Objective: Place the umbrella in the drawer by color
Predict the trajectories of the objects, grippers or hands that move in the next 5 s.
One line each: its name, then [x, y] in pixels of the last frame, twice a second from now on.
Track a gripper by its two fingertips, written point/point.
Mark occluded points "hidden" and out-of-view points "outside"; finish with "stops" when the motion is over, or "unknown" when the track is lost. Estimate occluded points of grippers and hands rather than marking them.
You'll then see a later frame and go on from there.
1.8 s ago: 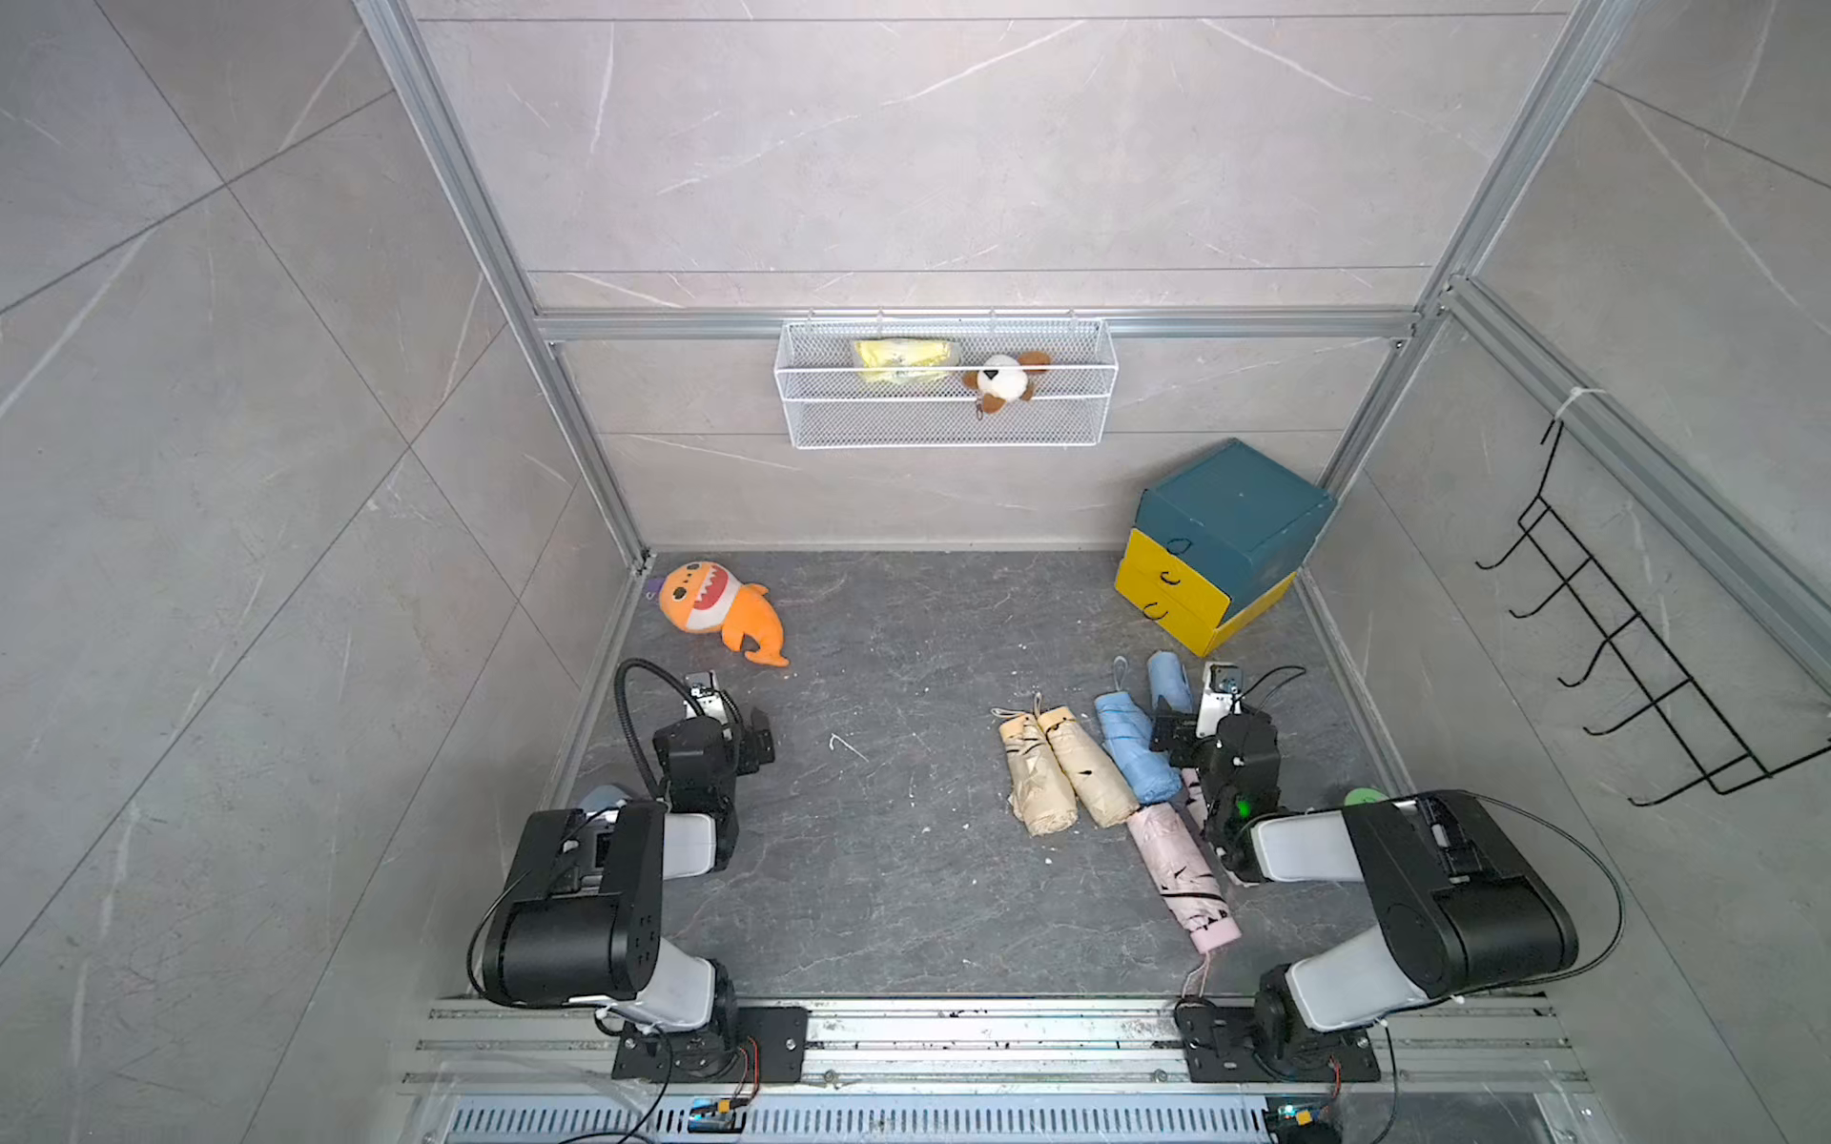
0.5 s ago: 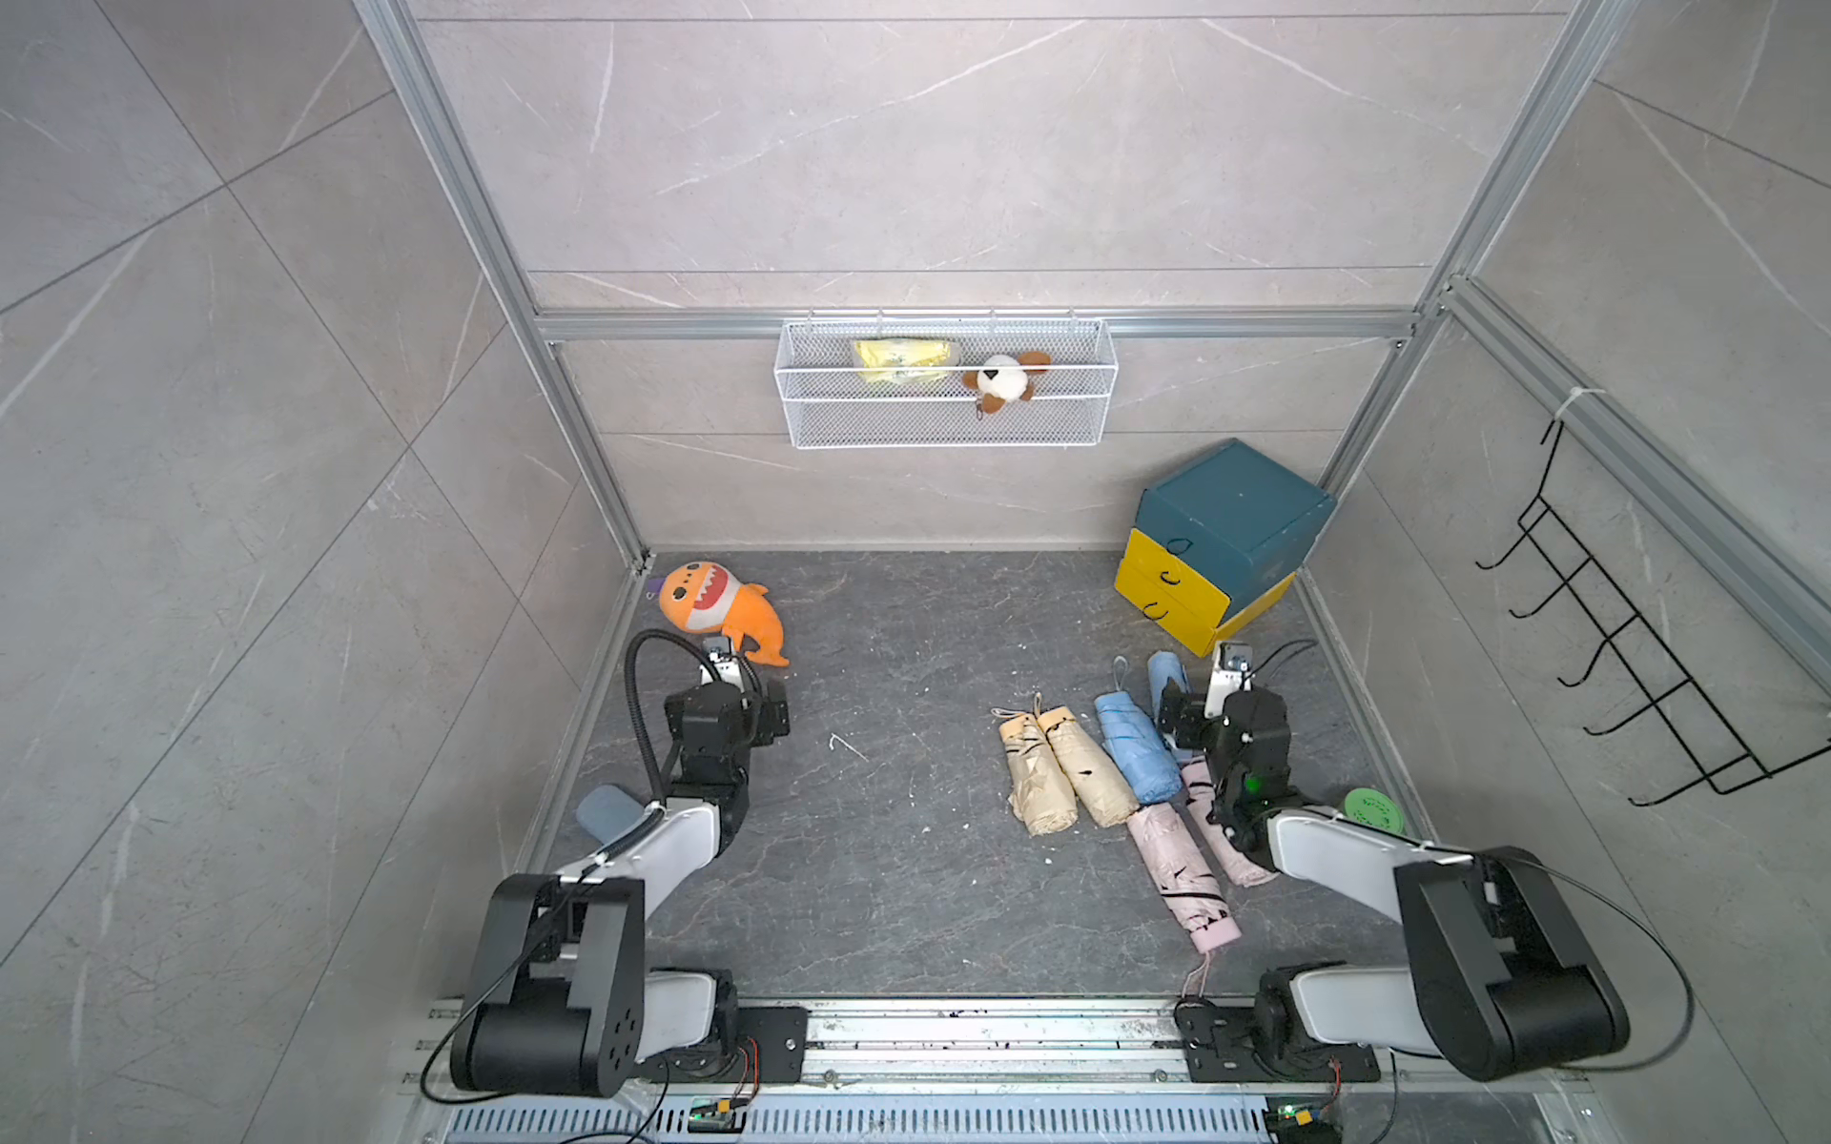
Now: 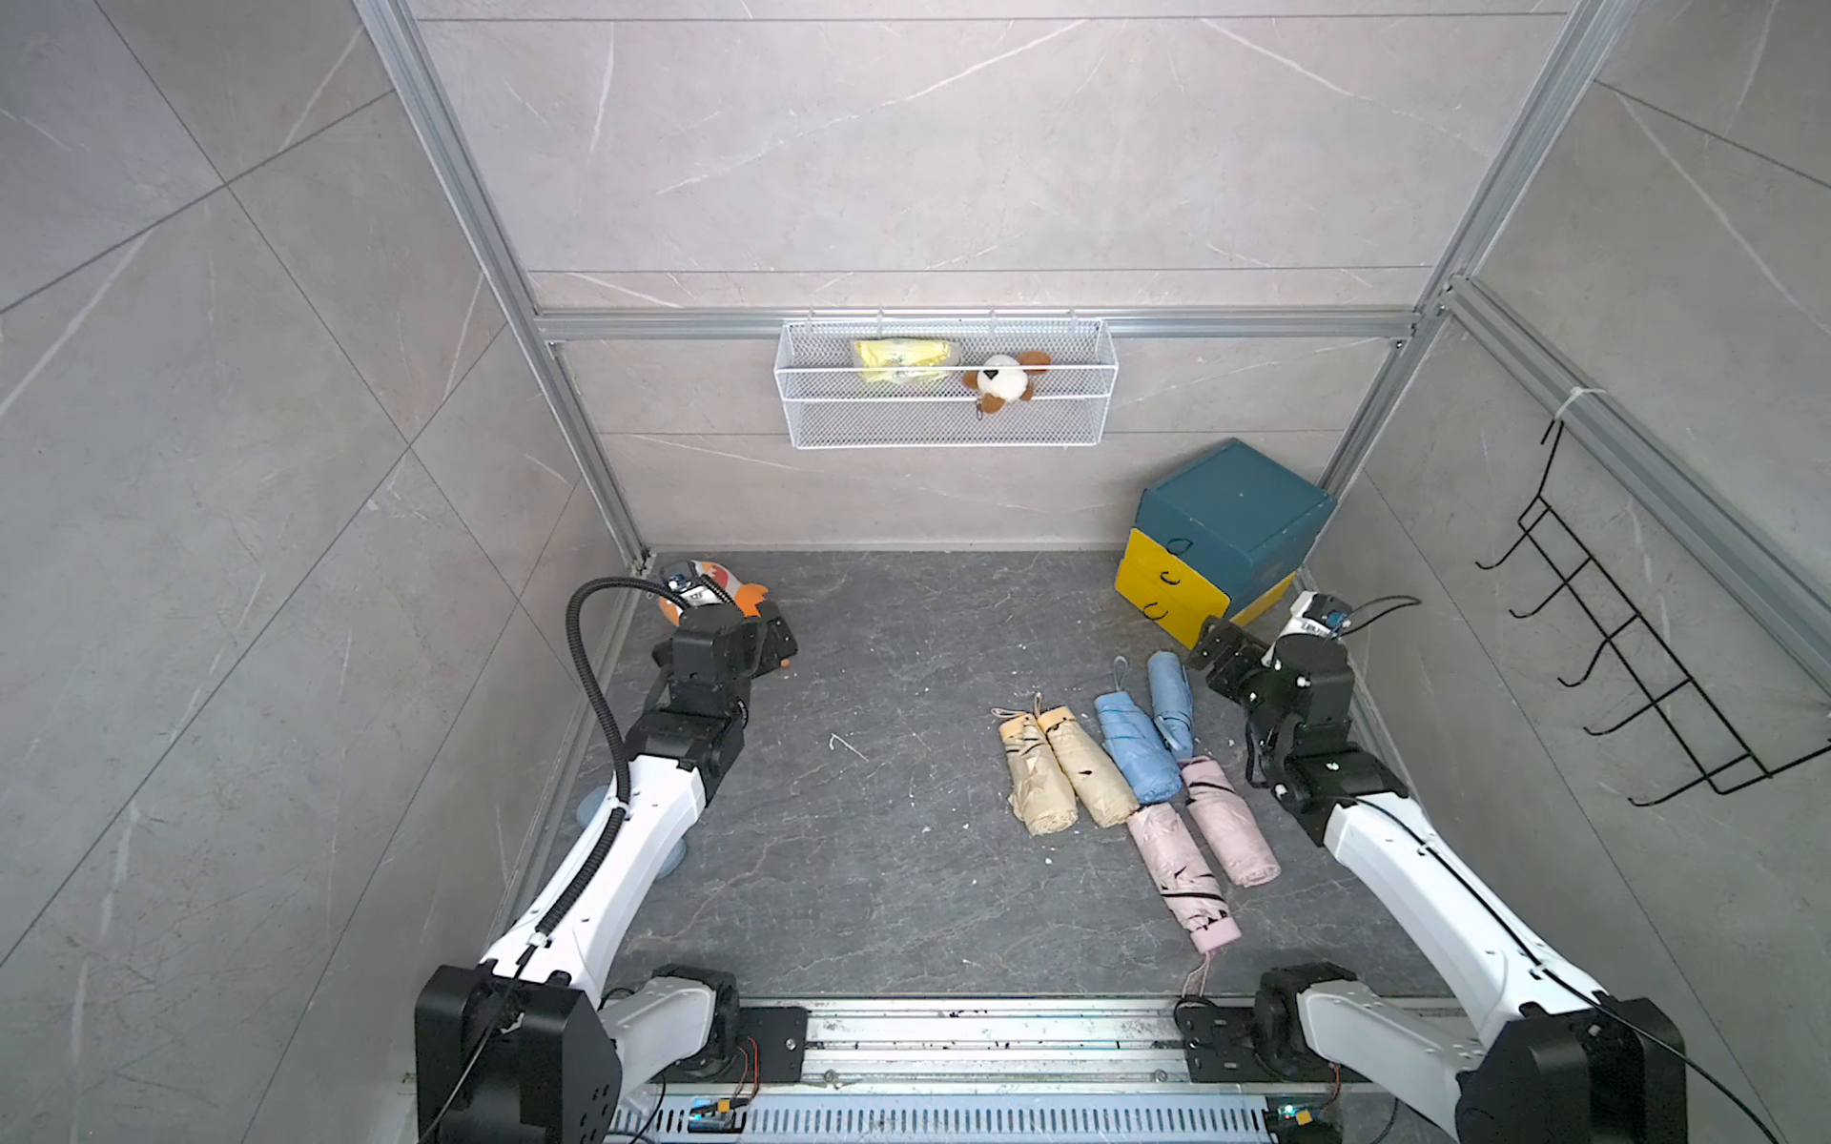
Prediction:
teal and yellow drawer cabinet: [1222, 546] [1222, 546] [1222, 546] [1222, 546] [1222, 546] [1222, 546] [1218, 544] [1211, 538] [1182, 538] [1121, 539] [1042, 549]
teal drawer: [1224, 526] [1224, 526] [1224, 526] [1224, 526] [1224, 526] [1224, 526] [1221, 524] [1214, 518] [1184, 518] [1124, 521] [1043, 532]
robot's left gripper: [693, 635]/[766, 605] [791, 626]/[857, 604] [892, 671]/[960, 670] [908, 680]/[975, 682] [908, 685]/[975, 687] [907, 690]/[973, 693] [905, 695]/[971, 697] [871, 684]/[938, 677] [864, 682]/[930, 672] [868, 675]/[932, 663] [852, 638]/[913, 620]
robot's right gripper: [1208, 621]/[1273, 657] [1233, 570]/[1298, 614] [1290, 538]/[1336, 597] [1308, 541]/[1339, 602] [1303, 520]/[1330, 578] [1296, 499]/[1320, 554] [1273, 493]/[1297, 543] [1258, 481]/[1283, 526] [1233, 483]/[1258, 524] [1165, 481]/[1191, 513] [1071, 493]/[1100, 515]

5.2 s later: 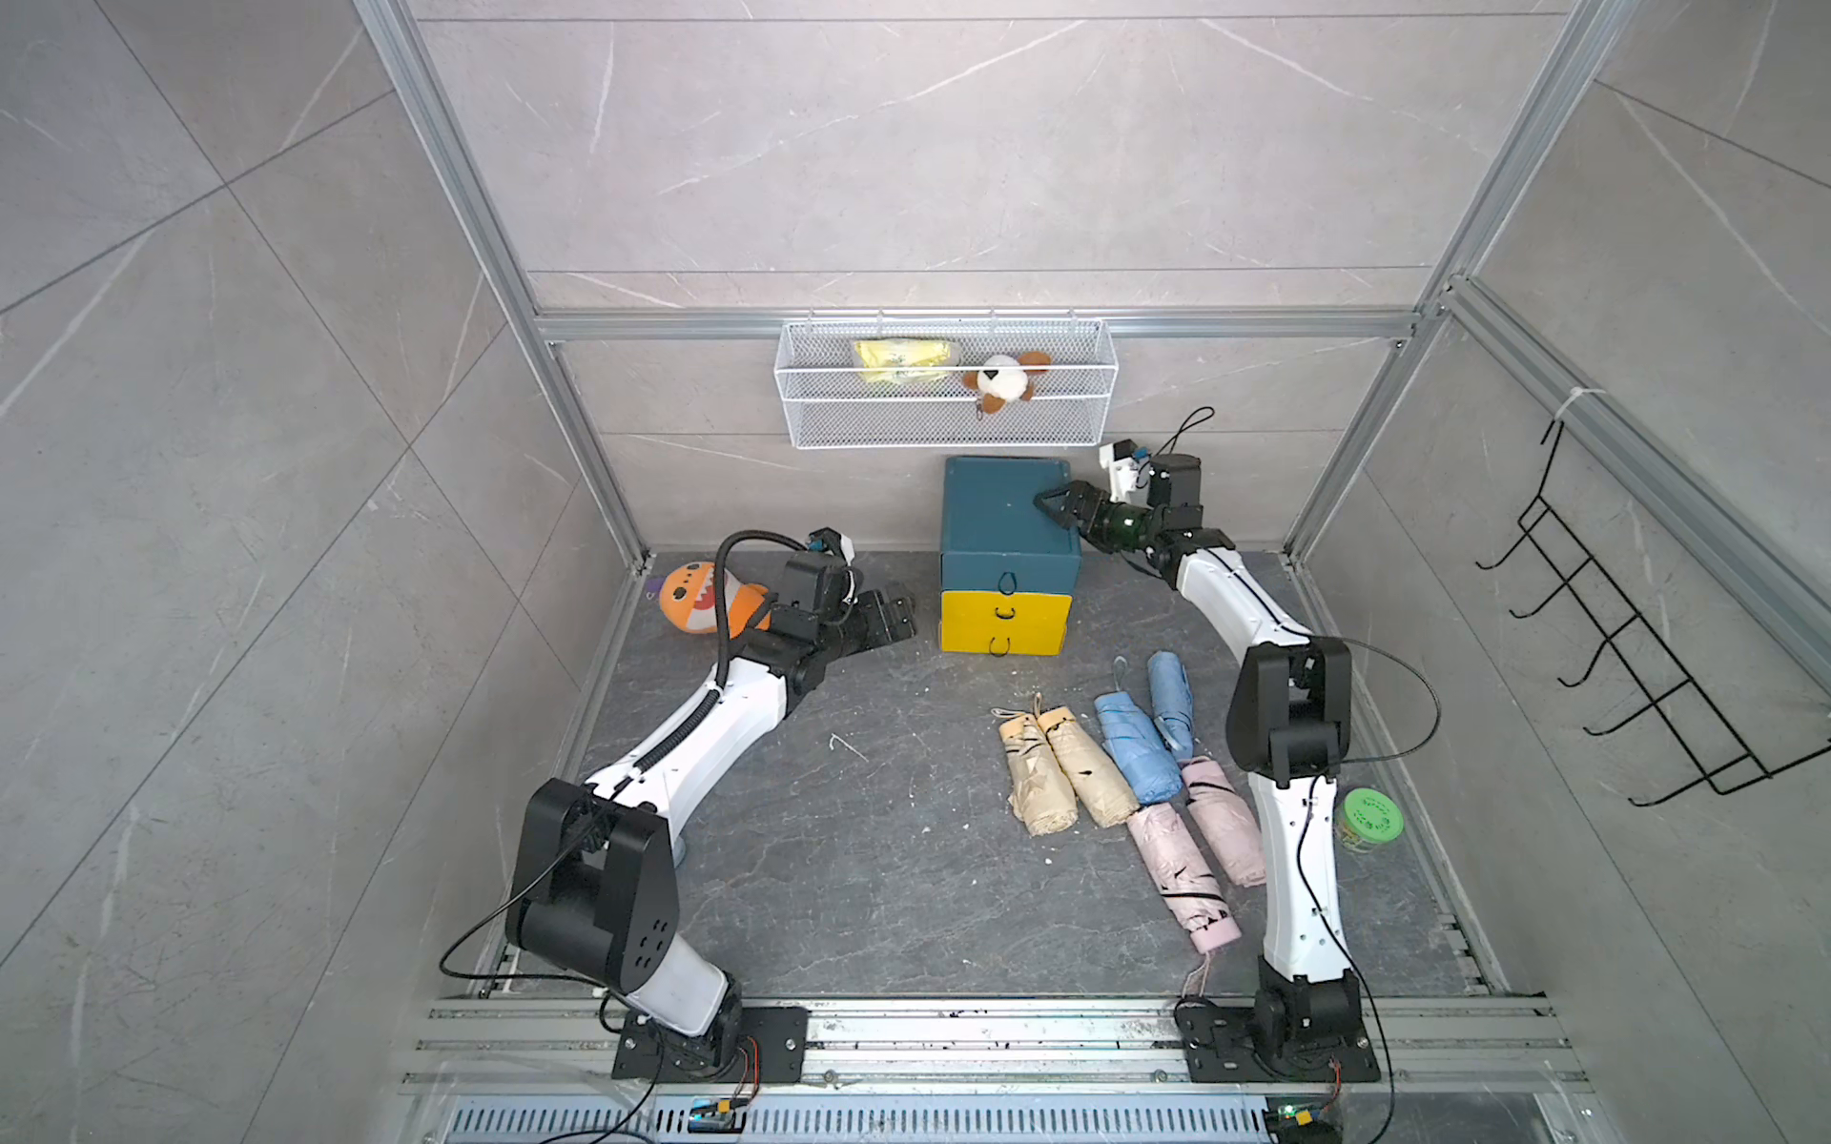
teal and yellow drawer cabinet: [1010, 555] [946, 595] [913, 625] [908, 635] [904, 643] [904, 643] [894, 629] stops
teal drawer: [1010, 538] [946, 578] [916, 608] [909, 618] [904, 626] [904, 626] [894, 611] stops
robot's left gripper: [855, 620]/[915, 602] [848, 614]/[908, 594] [809, 627]/[872, 603] [796, 630]/[860, 605] [813, 638]/[873, 613] [826, 642]/[886, 619] stops
robot's right gripper: [1035, 501]/[1065, 519] [960, 538]/[990, 545] [921, 583]/[951, 578] [948, 556]/[994, 546] [961, 669]/[1006, 653] [946, 708]/[976, 698] [936, 648]/[965, 642] [948, 628]/[980, 626] [936, 636]/[959, 643] [920, 645]/[940, 655] [918, 641]/[930, 647]

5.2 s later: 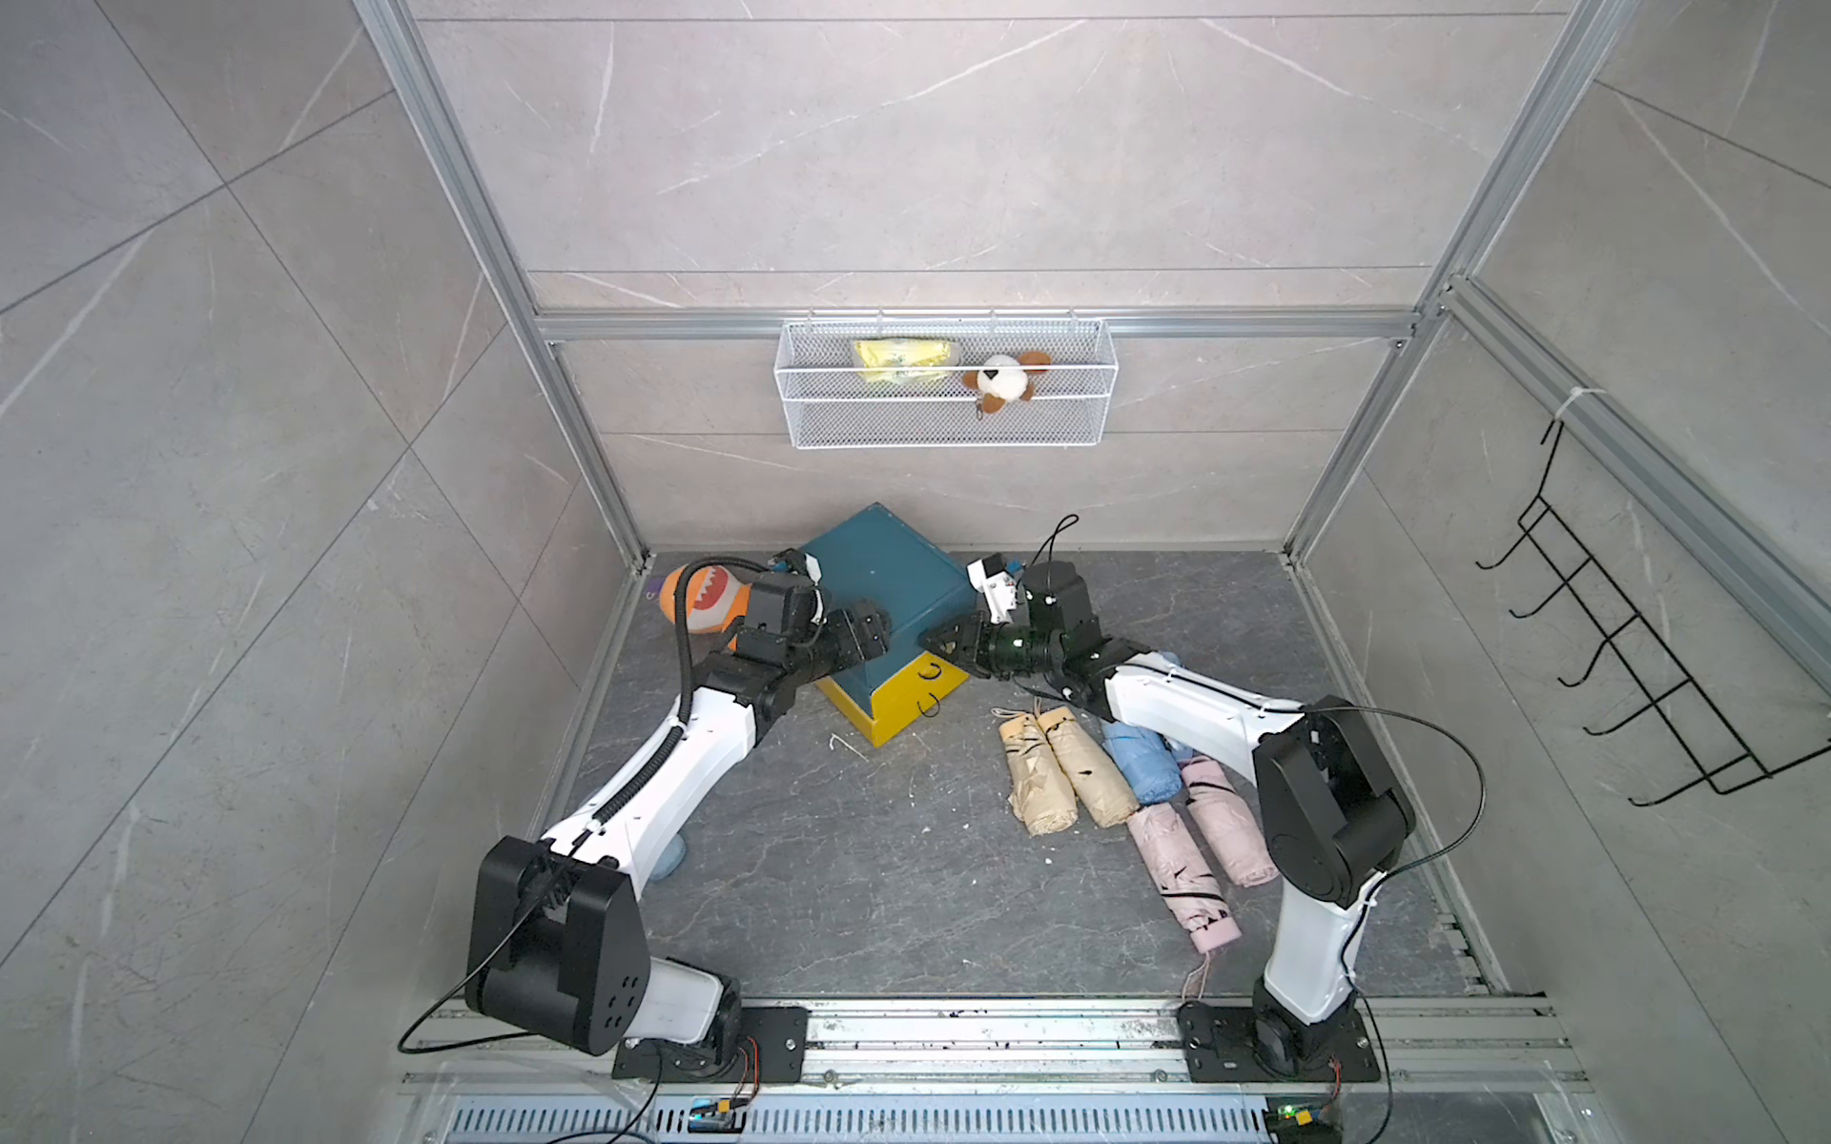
teal drawer: [887, 603] [908, 623] [930, 642] [948, 659] stops
robot's left gripper: [831, 643]/[889, 621] [832, 643]/[888, 620] [831, 643]/[888, 619] [830, 643]/[887, 619] [830, 643]/[887, 619] [807, 653]/[871, 627] [831, 643]/[903, 632] [889, 761]/[956, 771] stops
robot's right gripper: [919, 640]/[929, 646] [932, 646]/[934, 647] [967, 684]/[969, 684] [984, 705]/[987, 705] [990, 711]/[993, 711] [988, 712]/[1025, 710] [1023, 710]/[1068, 705] [1013, 758]/[1061, 750] [1018, 775]/[1067, 766] [1017, 797]/[1063, 789] [1042, 788]/[1064, 784]

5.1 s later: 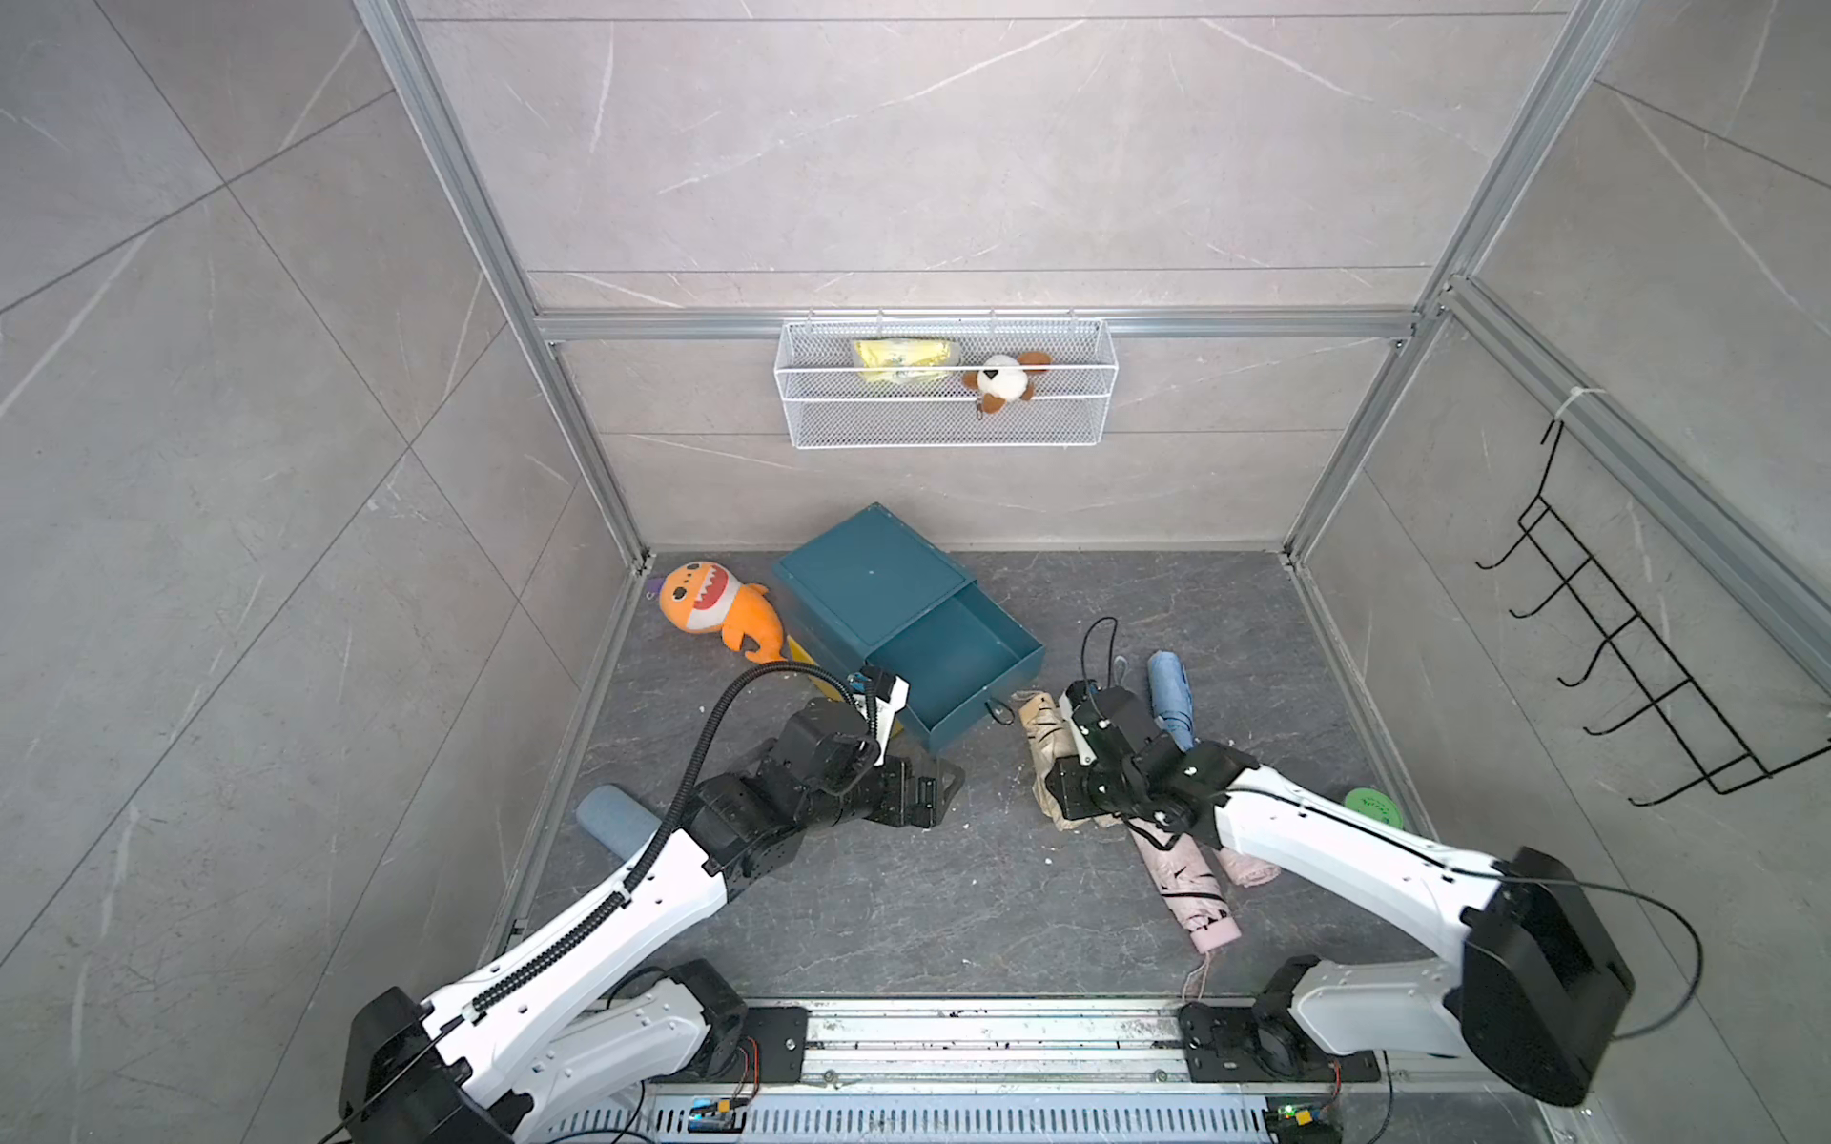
beige folded umbrella: [1056, 761] [1076, 755] [1027, 681] [989, 631] [961, 604] [953, 611] [953, 619] [955, 625] [962, 631] stops
robot's left gripper: [895, 763]/[961, 775] [905, 725]/[972, 735] [902, 681]/[961, 673] [908, 645]/[957, 631] [920, 614]/[959, 597] [939, 605]/[959, 594] [946, 606]/[955, 601] [945, 617]/[955, 613] [959, 620]/[968, 618] stops
robot's right gripper: [1049, 783]/[1071, 780] [1076, 782]/[1098, 777] [1023, 709]/[1043, 704] [965, 636]/[979, 637] [949, 633]/[959, 635] [941, 634]/[950, 637] [939, 634]/[957, 639] [988, 601]/[1013, 606] [962, 588]/[987, 595] [949, 583]/[966, 592] [951, 586]/[958, 590]

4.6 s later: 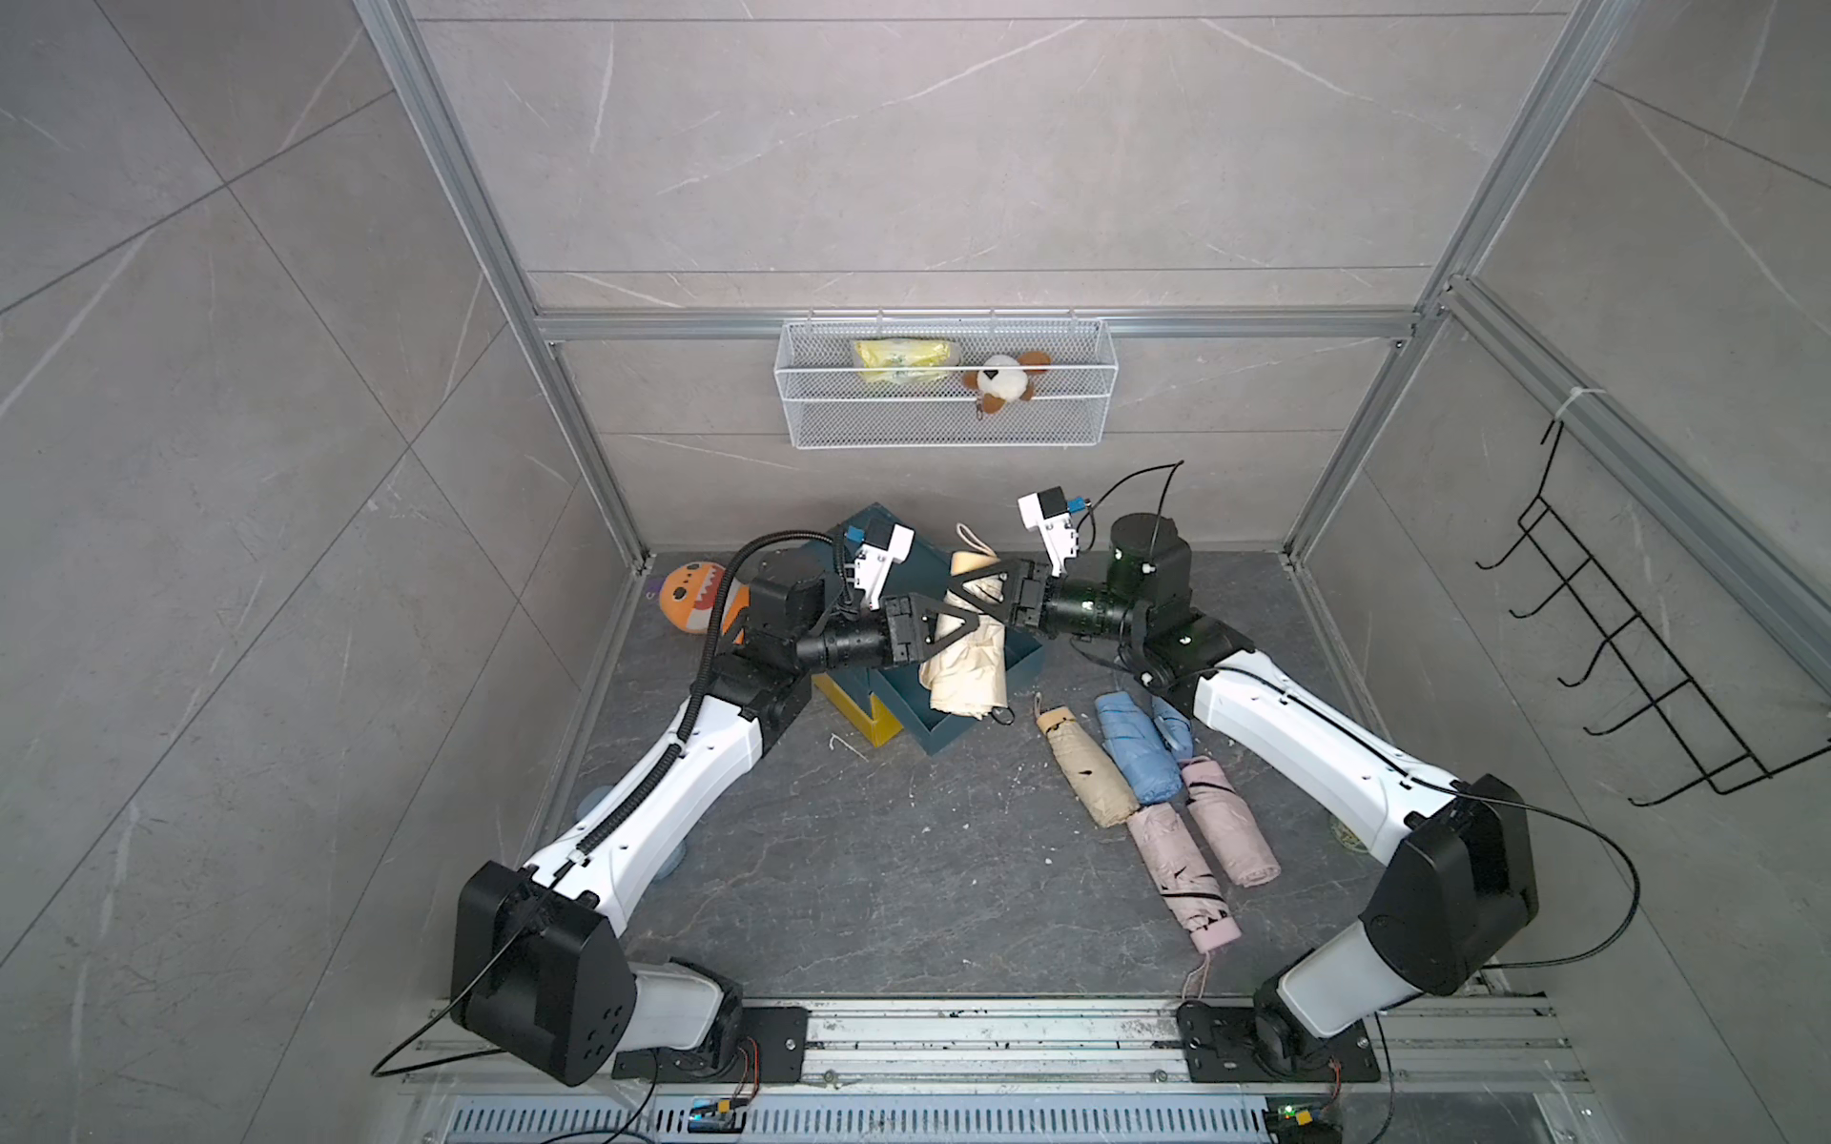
robot's left gripper: [967, 623]/[977, 621] [958, 619]/[981, 613] [878, 625]/[927, 619] [851, 690]/[905, 684] [855, 703]/[909, 696] [856, 700]/[910, 694] [861, 700]/[915, 693] [894, 689]/[950, 690] [938, 704]/[997, 715] stops
robot's right gripper: [949, 584]/[963, 592] [952, 585]/[959, 589] [959, 557]/[968, 563] [953, 586]/[966, 592] [940, 603]/[958, 608] [944, 602]/[980, 609] [988, 576]/[1031, 581] [1047, 625]/[1105, 623] [1053, 724]/[1111, 719] [1050, 743]/[1104, 741] [1048, 755]/[1099, 754]

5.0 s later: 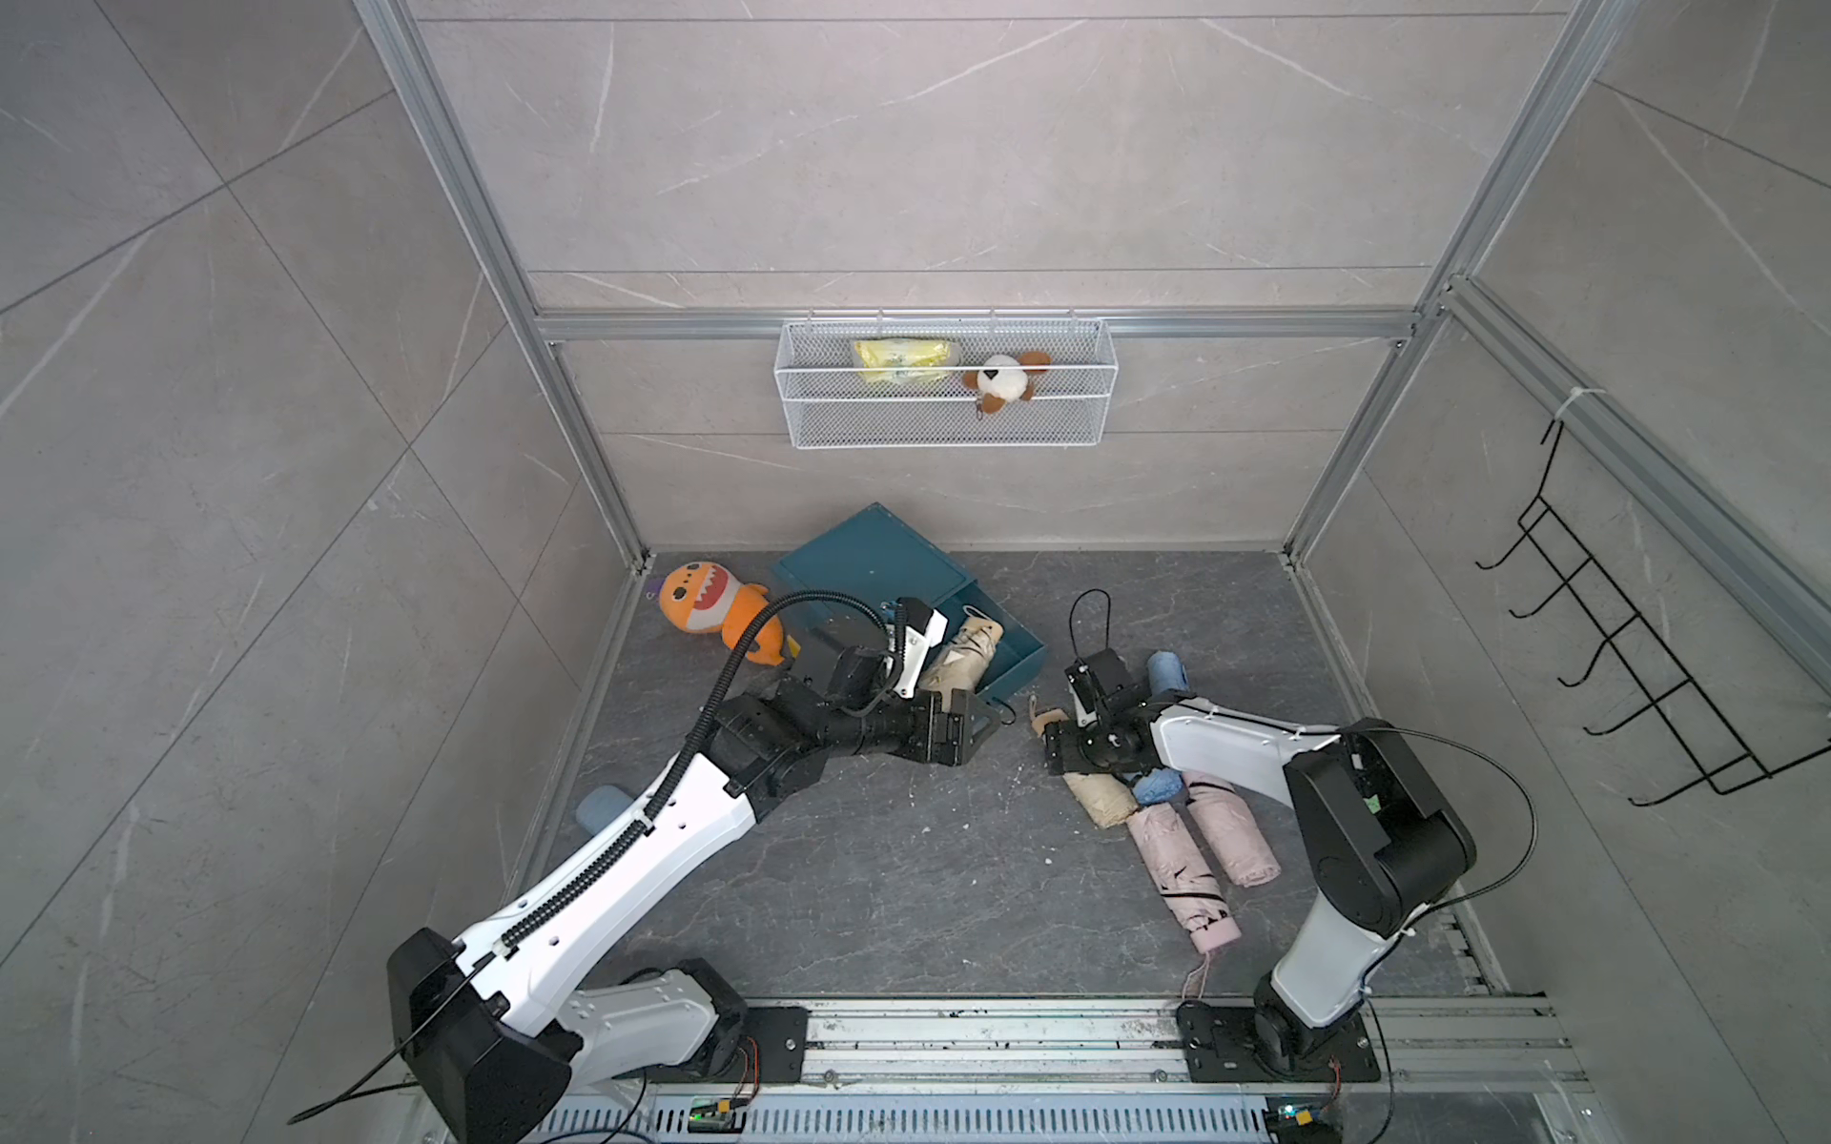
beige folded umbrella: [1084, 766] [1076, 772] [1100, 786] [1110, 741] [1066, 652] [989, 604] [971, 598] [964, 613] [960, 621] [962, 626] [973, 631]
robot's left gripper: [938, 709]/[997, 720] [938, 712]/[997, 723] [935, 710]/[994, 721] [902, 694]/[964, 700] [918, 664]/[980, 670] [946, 661]/[1005, 669] [942, 655]/[1002, 661] [958, 655]/[983, 658] [952, 664]/[973, 665] [955, 674]/[971, 674] [968, 680]/[982, 679]
robot's right gripper: [1048, 755]/[1099, 754] [1049, 754]/[1078, 753] [1073, 768]/[1102, 767] [1093, 726]/[1123, 726] [1037, 620]/[1065, 624] [968, 576]/[992, 584] [952, 563]/[972, 573] [948, 568]/[965, 580] [973, 572]/[1003, 594] [1002, 607]/[1027, 617] [989, 596]/[1008, 608]

